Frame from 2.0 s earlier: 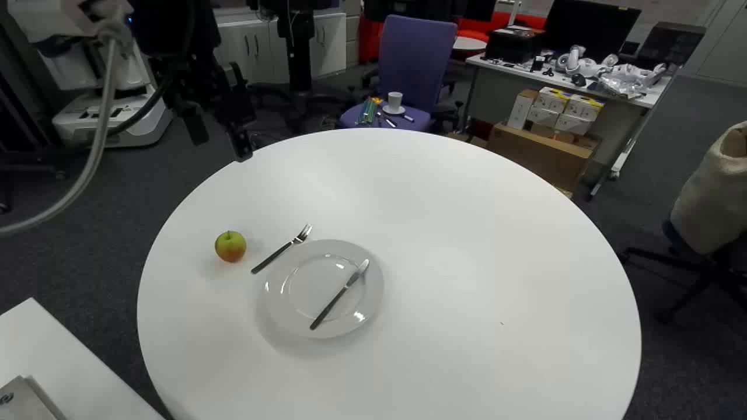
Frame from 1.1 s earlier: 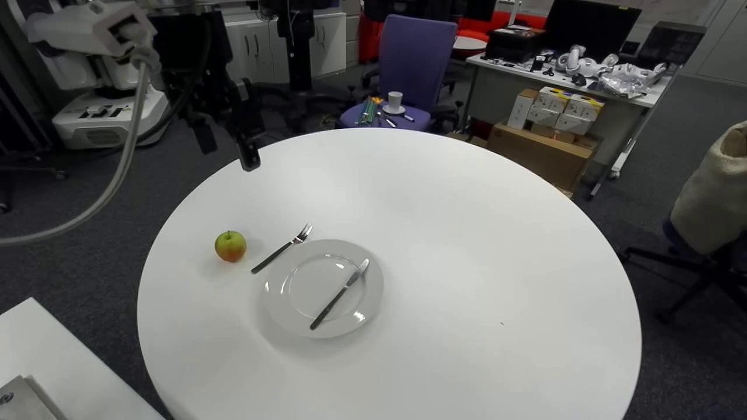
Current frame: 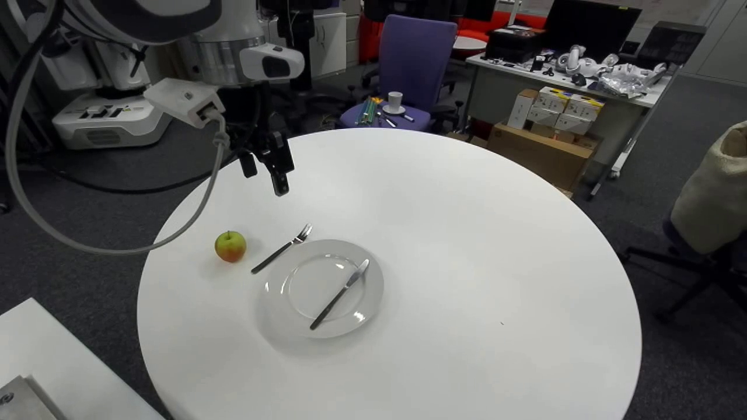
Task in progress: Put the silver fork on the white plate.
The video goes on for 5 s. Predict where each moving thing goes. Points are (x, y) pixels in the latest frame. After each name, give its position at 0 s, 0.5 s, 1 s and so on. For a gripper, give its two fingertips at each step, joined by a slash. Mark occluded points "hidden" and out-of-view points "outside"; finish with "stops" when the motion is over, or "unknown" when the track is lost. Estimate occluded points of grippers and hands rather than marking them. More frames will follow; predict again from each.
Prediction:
gripper: (285, 194)/(255, 177) (286, 203)/(256, 187) (286, 207)/(257, 190) (288, 225)/(261, 208) (295, 222)/(268, 209) (292, 228)/(266, 216) (290, 228)/(264, 215) (289, 230)/(264, 217) (287, 243)/(267, 232) (289, 242)/(276, 235) (289, 240)/(275, 233)

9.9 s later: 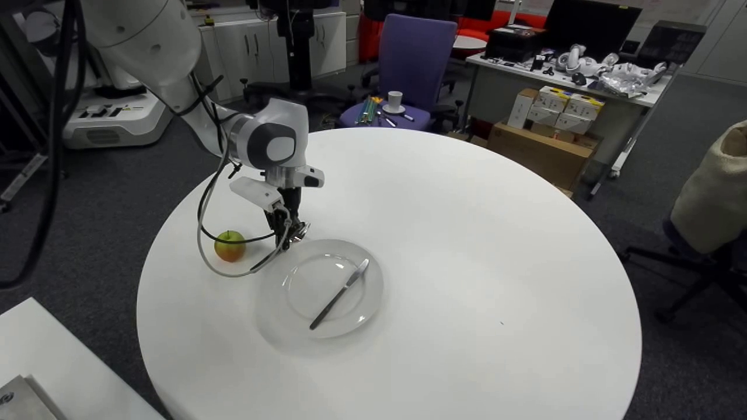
silver fork: (281, 247) (282, 246) (282, 238) (280, 234) (279, 241) (277, 248) (281, 256) (289, 263) (293, 266) stops
gripper: (285, 250)/(282, 248) (285, 248)/(282, 246) (287, 241)/(284, 239) (284, 235)/(281, 233) (279, 239)/(276, 237) (279, 251)/(275, 249) (285, 260)/(282, 258) (294, 267)/(291, 265) (299, 270)/(295, 268) stops

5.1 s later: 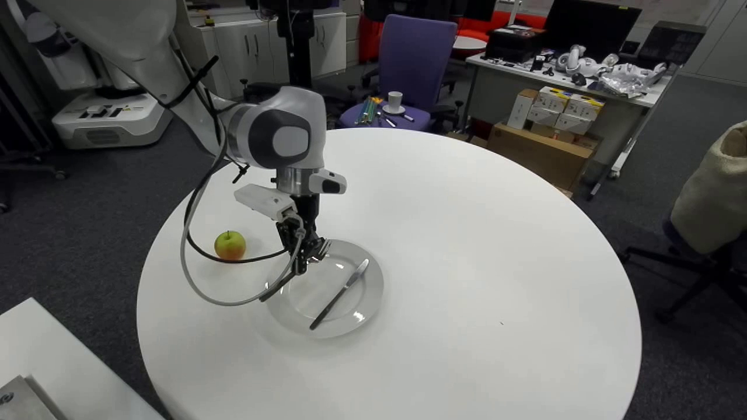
silver fork: (296, 271) (308, 272) (316, 273) (318, 273) (320, 273) stops
gripper: (301, 273)/(297, 271) (312, 275)/(309, 273) (319, 277)/(316, 275) (322, 276)/(319, 274) (325, 275)/(321, 272) (326, 277)/(323, 274) stops

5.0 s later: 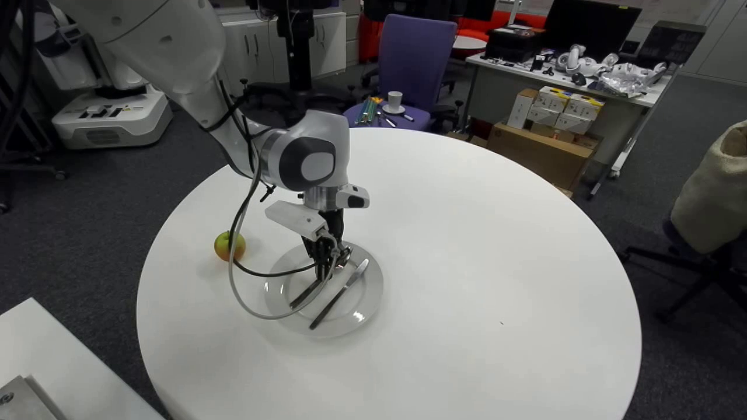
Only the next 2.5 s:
gripper: (327, 281)/(322, 278) (331, 281)/(319, 274) (342, 275)/(317, 262) (345, 262)/(318, 248) (342, 248)/(315, 234) (327, 250)/(302, 231)

